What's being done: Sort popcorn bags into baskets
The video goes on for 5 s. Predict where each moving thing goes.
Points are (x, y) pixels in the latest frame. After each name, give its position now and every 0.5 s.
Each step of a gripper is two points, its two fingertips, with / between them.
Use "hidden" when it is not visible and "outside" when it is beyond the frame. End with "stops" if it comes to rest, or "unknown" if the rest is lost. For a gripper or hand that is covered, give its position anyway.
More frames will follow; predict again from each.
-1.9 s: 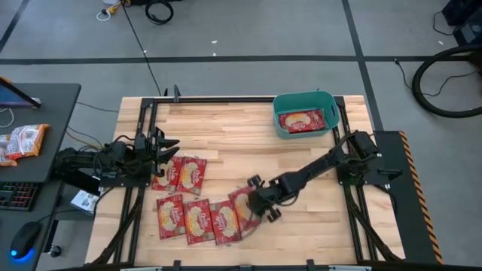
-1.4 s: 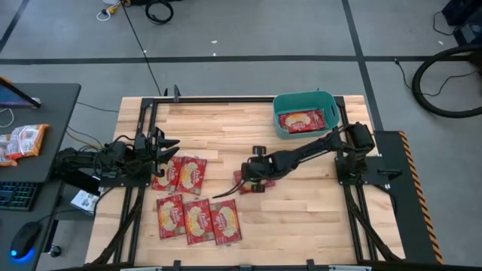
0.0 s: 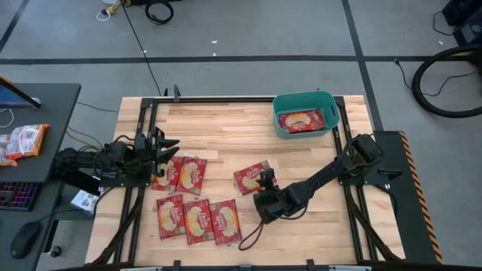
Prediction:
red popcorn bag: (254, 178) (254, 178) (253, 177) (252, 174) (254, 168) (263, 148) (284, 131) (303, 120) (302, 121) (301, 121) (298, 119)
robot's right gripper: (258, 190)/(257, 181) (262, 192)/(260, 183) (260, 187)/(258, 179) (259, 183)/(258, 180) (257, 174)/(257, 174) (264, 156)/(264, 156) (284, 135)/(284, 135) (309, 125)/(309, 125) (302, 129)/(302, 128) (304, 127)/(304, 121) (304, 131)/(305, 125)

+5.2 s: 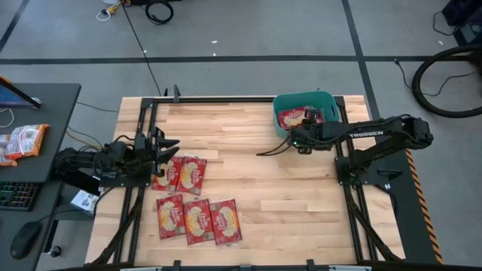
red popcorn bag: (225, 222) (225, 222) (225, 222) (225, 222) (226, 211) (234, 186) (239, 169) (236, 170) (229, 171) stops
robot's right gripper: (302, 129)/(303, 123) (275, 131)/(276, 125) (253, 178)/(251, 172) (236, 220)/(232, 215) (228, 210)/(226, 205) (244, 167)/(244, 162) (254, 167)/(252, 162) (253, 171)/(252, 169) (241, 176)/(240, 174) (242, 182)/(238, 178) (242, 179)/(237, 173)

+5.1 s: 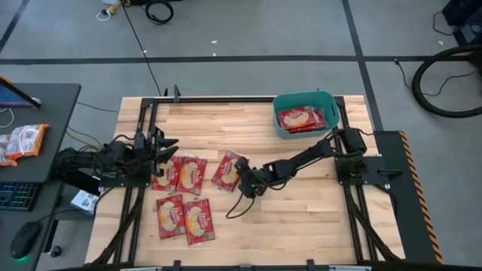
red popcorn bag: (230, 171) (227, 170) (229, 164) (235, 153) (248, 127) (282, 108) (299, 115) stops
robot's right gripper: (242, 179)/(237, 172) (239, 174)/(236, 170) (238, 170)/(238, 170) (241, 158)/(241, 158) (251, 135)/(251, 135) (285, 115)/(285, 115) (308, 119)/(308, 119) (303, 124)/(305, 119) (280, 122)/(282, 116) (241, 164)/(240, 157) (215, 184)/(213, 178)

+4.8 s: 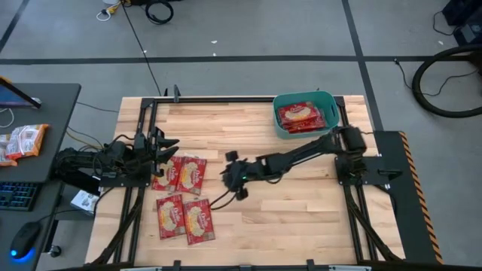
red popcorn bag: (191, 175) (191, 175) (191, 175) (192, 176) (211, 173) (223, 173) stops
robot's left gripper: (179, 141)/(179, 147) (185, 150)/(186, 155) (191, 160)/(192, 164) (192, 169)/(195, 172) (215, 168)/(217, 172) (234, 170)/(235, 175) (226, 156)/(227, 162) (221, 148)/(222, 155) (210, 148)/(211, 154) (207, 149)/(208, 155) (206, 154)/(207, 160)
robot's right gripper: (222, 180)/(221, 174) (223, 173)/(221, 167) (241, 170)/(241, 166) (244, 171)/(244, 167) (246, 175)/(245, 171) (247, 180)/(246, 177) (244, 185)/(244, 181) (241, 184)/(241, 180) (231, 188)/(230, 184) (226, 189)/(224, 180) (226, 188)/(223, 180)

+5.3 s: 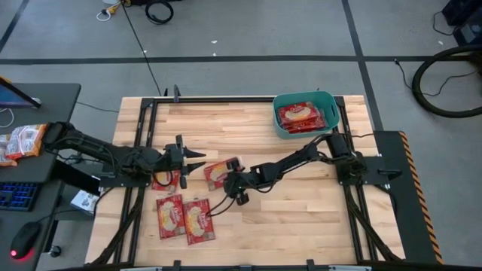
red popcorn bag: (224, 173) (237, 158) (257, 133) (294, 118) (298, 115) stops
red popcorn bag: (167, 174) (167, 174) (167, 174) (167, 174) (167, 174) (167, 174) (167, 174) (167, 174) (167, 174) (180, 171) (203, 167)
robot's left gripper: (206, 155)/(207, 162) (206, 156)/(207, 162) (206, 156)/(207, 162) (206, 156)/(207, 162) (206, 155)/(207, 162) (206, 155)/(207, 162) (206, 155)/(207, 162) (200, 167)/(201, 171) (171, 168)/(175, 171) (188, 170)/(191, 174) (215, 169)/(217, 173)
robot's right gripper: (227, 184)/(225, 178) (235, 171)/(235, 170) (253, 143)/(253, 143) (293, 123)/(293, 123) (296, 123)/(296, 122) (301, 113)/(302, 109) (267, 137)/(268, 131) (257, 173)/(257, 167) (251, 179)/(250, 173) (251, 184)/(250, 178) (251, 185)/(250, 179)

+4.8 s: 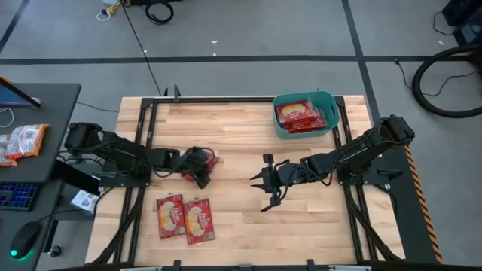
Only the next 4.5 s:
red popcorn bag: (199, 166) (209, 167) (219, 168) (228, 173) (232, 177) (231, 177) (230, 177) (235, 169) (242, 161) (259, 135)
robot's left gripper: (209, 168)/(211, 172) (208, 166)/(210, 170) (206, 161)/(209, 165) (222, 167)/(224, 171) (224, 168)/(226, 172) (224, 168)/(226, 172) (224, 172)/(226, 176) (226, 173)/(227, 177) (223, 151)/(223, 157) (220, 152)/(220, 158)
robot's right gripper: (251, 186)/(250, 180) (251, 185)/(250, 179) (251, 188)/(250, 182) (252, 192)/(251, 186) (245, 198)/(243, 192) (241, 191)/(238, 183) (239, 191)/(235, 183) (236, 183)/(236, 182) (245, 171)/(245, 171) (257, 148)/(257, 148)

